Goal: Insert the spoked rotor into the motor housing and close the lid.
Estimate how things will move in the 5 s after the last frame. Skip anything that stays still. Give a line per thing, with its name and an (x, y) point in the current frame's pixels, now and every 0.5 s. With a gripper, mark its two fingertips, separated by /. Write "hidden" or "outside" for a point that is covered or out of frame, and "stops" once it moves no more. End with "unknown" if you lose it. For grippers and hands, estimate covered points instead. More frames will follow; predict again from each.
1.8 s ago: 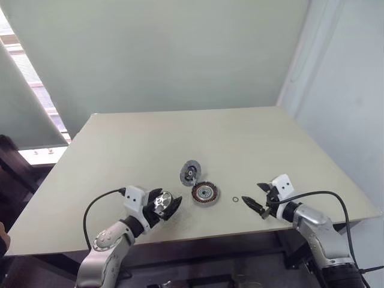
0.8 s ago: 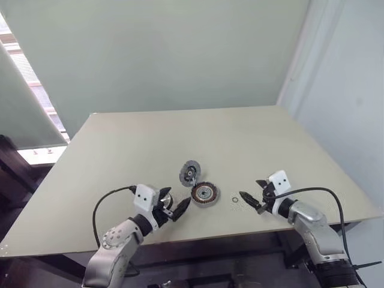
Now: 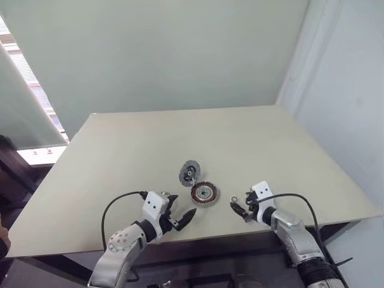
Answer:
small black ring washer: (235, 199) (235, 199) (235, 199) (231, 194) (219, 185) (208, 187) (203, 192) stops
left gripper: (178, 196)/(196, 209) (179, 196)/(197, 210) (179, 196)/(197, 210) (178, 196)/(196, 210) (175, 194)/(193, 206) (170, 193)/(189, 205) (167, 193)/(186, 206) (167, 194)/(186, 207) stops
right gripper: (230, 203)/(246, 193) (227, 203)/(244, 194) (231, 201)/(239, 196) (229, 195)/(232, 192) (217, 186)/(220, 183) (206, 187)/(209, 185) (202, 193)/(204, 190) (201, 193)/(203, 191) (201, 193)/(203, 191) (196, 196)/(205, 186) (195, 196)/(205, 184)

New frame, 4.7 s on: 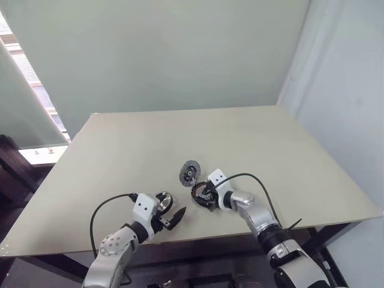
silver spoked rotor: (163, 202) (162, 203) (161, 203) (160, 203) (160, 203) (161, 203) (164, 202) (173, 196) (203, 189) (205, 184) (206, 188)
left gripper: (166, 195)/(186, 207) (165, 197)/(185, 208) (164, 199)/(185, 210) (163, 212)/(182, 214) (163, 209)/(168, 209) (161, 198)/(164, 197) (154, 204)/(157, 204) (160, 200)/(164, 199) (191, 191)/(194, 189) (194, 185)/(197, 184) (196, 190)/(199, 188)
right gripper: (193, 197)/(206, 183) (196, 195)/(205, 185) (199, 192)/(203, 188) (197, 187)/(200, 184) (197, 187)/(199, 184) (202, 188)/(204, 185) (205, 186)/(207, 184) (209, 188)/(212, 186) (227, 197)/(229, 195) (232, 202)/(235, 200) (233, 203)/(235, 201)

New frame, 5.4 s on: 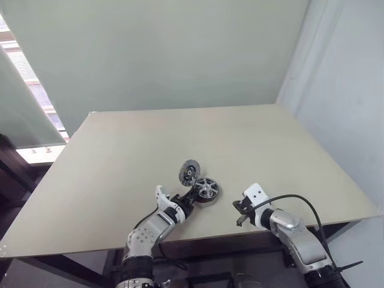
round grey motor lid: (190, 173) (188, 174) (198, 172) (200, 171) (199, 171) (199, 171) (198, 171) (198, 171) (199, 171) (199, 171) (222, 173)
left gripper: (196, 191)/(199, 188) (199, 184)/(202, 182) (197, 172)/(201, 171) (158, 184)/(175, 183) (143, 193)/(165, 194) (145, 193)/(167, 195) (158, 198)/(167, 198) (161, 200)/(166, 199) (162, 202)/(166, 202) stops
right gripper: (233, 203)/(235, 201) (233, 203)/(236, 201) (232, 202)/(234, 200) (228, 200)/(231, 197) (208, 188)/(211, 186) (204, 188)/(207, 185) (211, 208)/(216, 199) (211, 217)/(216, 198) (210, 215)/(215, 195) (209, 213)/(213, 192) (209, 206)/(213, 189)

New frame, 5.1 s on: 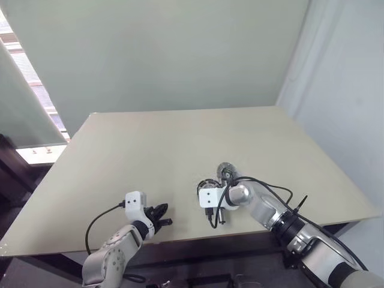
silver spoked rotor: (209, 190) (206, 190) (200, 205) hidden hidden (196, 206) stops
motor housing with copper coils: (209, 191) (207, 192) (200, 207) hidden hidden (196, 208) stops
round grey motor lid: (227, 174) (219, 170) (217, 185) (218, 188) (219, 190) hidden (211, 193) (201, 197) (196, 202) stops
right gripper: (209, 205)/(213, 188) (208, 205)/(212, 188) (200, 218)/(205, 200) (194, 216)/(199, 199) (191, 212)/(195, 195) (207, 191)/(210, 178) (227, 181)/(231, 170) (206, 201)/(214, 189) (196, 204)/(206, 191) (194, 207)/(202, 191) (191, 209)/(198, 191)

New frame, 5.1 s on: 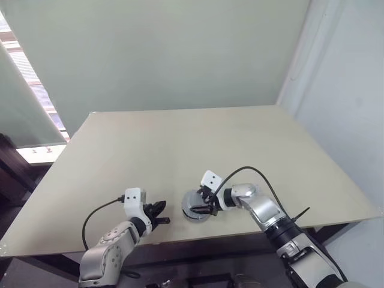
left gripper: (161, 202)/(166, 202) (163, 202)/(167, 202) (167, 203)/(172, 203) (177, 204)/(181, 205) (185, 202)/(189, 204) (186, 204)/(190, 205) (185, 203)/(189, 204) (172, 194)/(176, 194) (165, 200)/(170, 200) (163, 207)/(167, 208) (166, 207)/(171, 208)
right gripper: (190, 209)/(197, 191) (190, 211)/(196, 193) (190, 214)/(192, 197) (190, 214)/(192, 197) (190, 216)/(192, 198) (188, 215)/(194, 195) (193, 201)/(205, 184) (209, 202)/(222, 192) (200, 210)/(210, 194) (192, 216)/(200, 196) (192, 215)/(200, 196)

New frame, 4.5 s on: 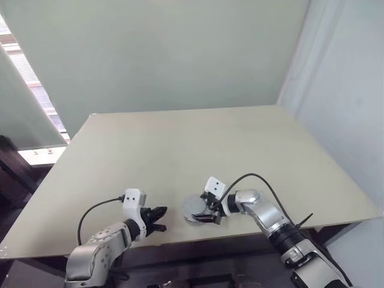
left gripper: (163, 207)/(167, 208) (166, 207)/(171, 208) (170, 208)/(174, 209) (173, 208)/(178, 209) (176, 209)/(180, 210) (182, 208)/(186, 209) (185, 206)/(190, 207) (180, 205)/(184, 206) (167, 204)/(171, 205) (170, 204)/(175, 205) (170, 203)/(175, 205)

